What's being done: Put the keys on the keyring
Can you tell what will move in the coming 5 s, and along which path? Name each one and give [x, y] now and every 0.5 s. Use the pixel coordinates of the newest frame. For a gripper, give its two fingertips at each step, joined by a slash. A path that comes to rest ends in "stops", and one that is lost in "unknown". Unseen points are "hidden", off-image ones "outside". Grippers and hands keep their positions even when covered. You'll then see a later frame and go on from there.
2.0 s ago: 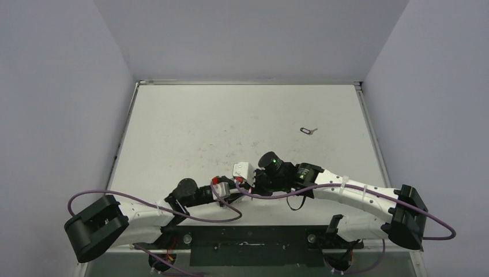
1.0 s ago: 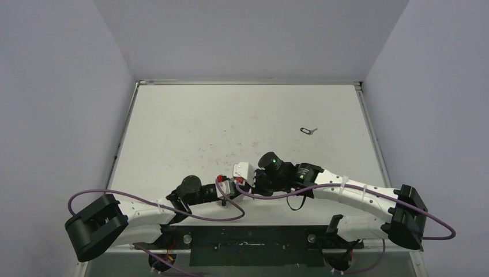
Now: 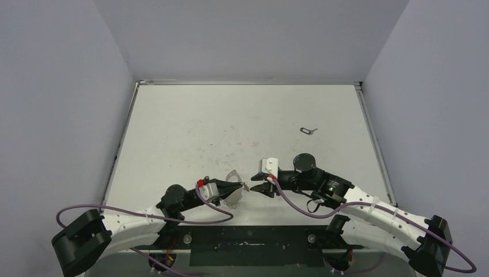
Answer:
large flat metal keyring with small rings: [234, 189] [241, 192] [242, 193] [242, 192] [242, 192] [241, 193] [242, 192] [245, 190] [244, 191] [251, 201] [254, 207]
key with black tag: [246, 187] [247, 194] [247, 196] [246, 196] [246, 196] [246, 196] [245, 197] [248, 196] hidden hidden [261, 197]
robot's right gripper: [250, 188]/[250, 179] [245, 184]/[245, 178] [246, 182]/[246, 180] [246, 183]/[246, 181] [248, 183]/[248, 177] [243, 186]/[243, 179] [243, 185]/[243, 183] [248, 181]/[248, 179] [246, 174]/[246, 172] [264, 189]/[264, 187] [256, 189]/[256, 187]

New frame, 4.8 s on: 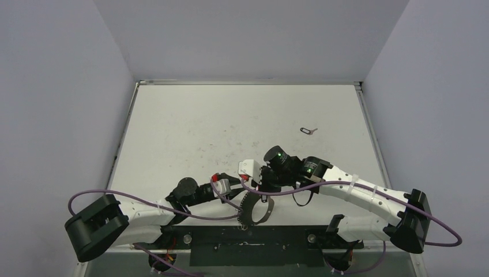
large flat metal keyring with small rings: [255, 208] [246, 188] [225, 197] [231, 201] [231, 204] [231, 205] [230, 205] [230, 204] [230, 201] [231, 197] [231, 196]
key with black tag: [264, 197] hidden hidden hidden [254, 199] [254, 199] [254, 199] [254, 199] [252, 196] [250, 193] [249, 192]
robot's left gripper: [247, 180]/[249, 186] [233, 173]/[236, 179] [231, 174]/[233, 180] [238, 183]/[240, 190] [245, 188]/[246, 196] [247, 192]/[248, 198] [248, 191]/[249, 196] [250, 192]/[251, 194] [249, 188]/[249, 189] [245, 187]/[246, 188] [244, 185]/[244, 186]
robot's right gripper: [259, 190]/[259, 188] [239, 180]/[239, 178] [237, 183]/[237, 181] [252, 193]/[252, 192] [252, 196]/[252, 194] [251, 196]/[251, 194] [251, 196]/[251, 194] [251, 196]/[251, 194] [252, 191]/[253, 181] [252, 192]/[252, 184] [246, 188]/[246, 183]

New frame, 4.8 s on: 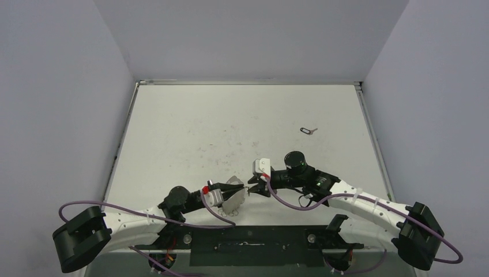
key with black tag: [248, 192] [251, 193] [257, 195] [262, 198] [260, 199] [259, 199] [257, 198] [254, 194] [249, 188] stops
robot's right gripper: [247, 190]/[248, 182] [246, 188]/[246, 186] [251, 190]/[251, 188] [255, 193]/[255, 191] [253, 194]/[253, 192] [253, 194]/[253, 192] [252, 194]/[252, 192] [252, 194]/[252, 192] [252, 185]/[255, 174] [249, 190]/[250, 180] [247, 188]/[248, 183]

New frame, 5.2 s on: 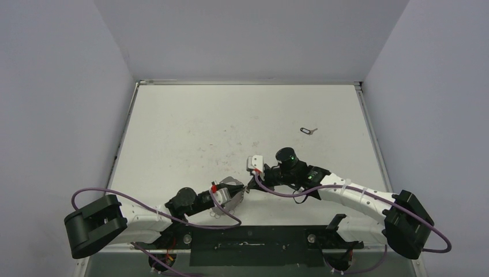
key with black tag: [248, 190] [247, 193] [246, 191] [242, 187] [243, 177] [235, 186] [233, 186] [232, 186] hidden hidden [231, 185]
robot's left gripper: [244, 185]/[245, 187] [244, 186]/[245, 187] [244, 186]/[244, 188] [241, 183]/[242, 185] [238, 173]/[240, 175] [227, 163]/[237, 171] [221, 168]/[232, 174] [210, 182]/[222, 184] [204, 189]/[216, 189] [203, 187]/[214, 184] [211, 181]/[219, 178]
robot's right gripper: [248, 186]/[248, 185] [247, 187]/[247, 185] [247, 188]/[247, 183] [252, 182]/[261, 157] [268, 165]/[289, 150] [269, 168]/[290, 156] [262, 178]/[279, 162] [258, 182]/[274, 165] [247, 194]/[258, 175] [244, 194]/[250, 182] [246, 184]/[256, 174]

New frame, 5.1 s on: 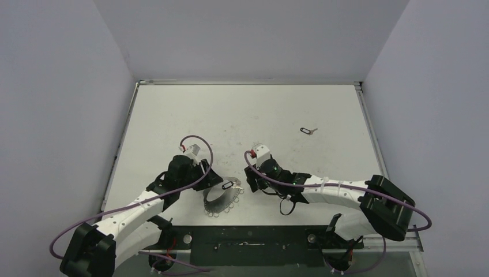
large flat metal keyring with small rings: [222, 196] [222, 196] [222, 193] [234, 193] stops
robot's left gripper: [214, 182]/[222, 179] [211, 180]/[220, 178] [206, 185]/[215, 184] [216, 194]/[223, 194] [211, 189]/[219, 188] [219, 174]/[227, 174] [233, 162]/[240, 162] [247, 167]/[252, 168] [247, 165]/[253, 167] [239, 167]/[246, 168] [244, 168]/[247, 169]
robot's right gripper: [248, 180]/[260, 172] [240, 193]/[247, 193] [235, 184]/[238, 186] [242, 174]/[250, 177] [247, 176]/[259, 175] [250, 174]/[254, 174] [251, 175]/[253, 175] [257, 175]/[259, 175] [260, 175]/[262, 175] [253, 176]/[255, 176] [243, 171]/[244, 171]

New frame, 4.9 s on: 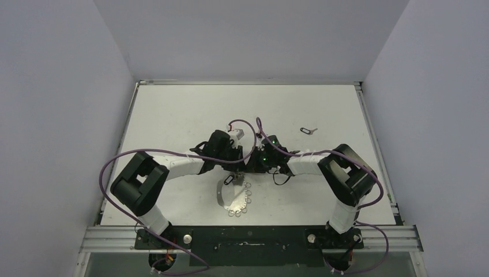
large flat metal keyring with small rings: [234, 194] [234, 194] [234, 194] [234, 194] [234, 194] [234, 194] [238, 183] [246, 167] [245, 175] [247, 177] [249, 175]
key with black tag: [231, 179] [231, 179] [231, 179] [230, 179] [231, 179] [232, 178] [237, 176] [245, 174] [252, 194] [255, 200] [256, 199]
robot's left gripper: [243, 168]/[246, 169] [241, 169]/[245, 170] [217, 173]/[225, 173] [210, 178]/[218, 178] [210, 179]/[218, 179] [209, 180]/[218, 180] [209, 178]/[217, 179] [211, 166]/[218, 169] [211, 172]/[218, 173] [219, 178]/[224, 180] [228, 179]/[232, 185]
robot's right gripper: [244, 171]/[245, 171] [245, 172]/[249, 172] [243, 178]/[253, 174] [235, 174]/[245, 169] [238, 176]/[244, 173] [242, 175]/[243, 174] [241, 169]/[242, 168] [244, 161]/[245, 159] [245, 187]/[246, 185] stops

